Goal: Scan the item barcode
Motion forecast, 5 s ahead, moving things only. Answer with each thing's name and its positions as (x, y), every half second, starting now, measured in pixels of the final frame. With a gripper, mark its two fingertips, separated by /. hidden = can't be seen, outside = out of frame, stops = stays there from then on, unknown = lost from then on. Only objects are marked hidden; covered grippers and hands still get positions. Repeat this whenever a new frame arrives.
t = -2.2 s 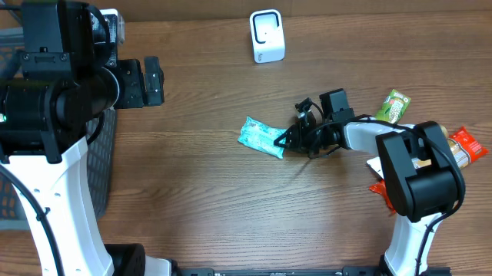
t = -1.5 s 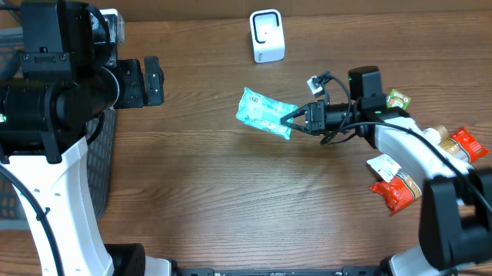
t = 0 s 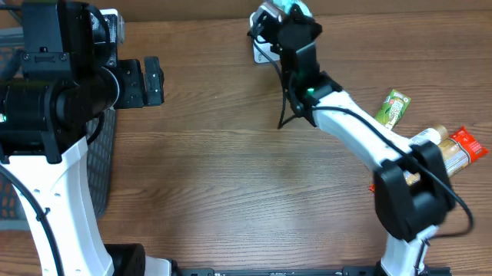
teal snack packet: (291, 8) (281, 18) (281, 23) (282, 24) (289, 16) (339, 36) (371, 84) (403, 133) stops
robot's right gripper: (294, 8)/(294, 8) (289, 25)/(289, 25) (289, 26)/(289, 26) (289, 27)/(289, 27) (297, 15)/(297, 15) (403, 81)/(403, 81) (424, 125)/(424, 125) (404, 116)/(416, 131) (375, 102)/(403, 111) (366, 142)/(402, 143) (349, 135)/(391, 115)

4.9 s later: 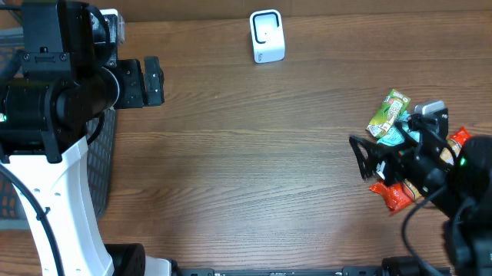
robot's left gripper: (107, 82)/(161, 78) (107, 82)/(161, 78) (107, 82)/(161, 78) (107, 82)/(161, 78) (103, 83)/(158, 80) (128, 74)/(178, 76) (134, 142)/(179, 144) (148, 157)/(190, 162) (152, 159)/(193, 165) stops
robot's right gripper: (353, 138)/(395, 122) (346, 161)/(387, 144) (347, 166)/(387, 153) stops

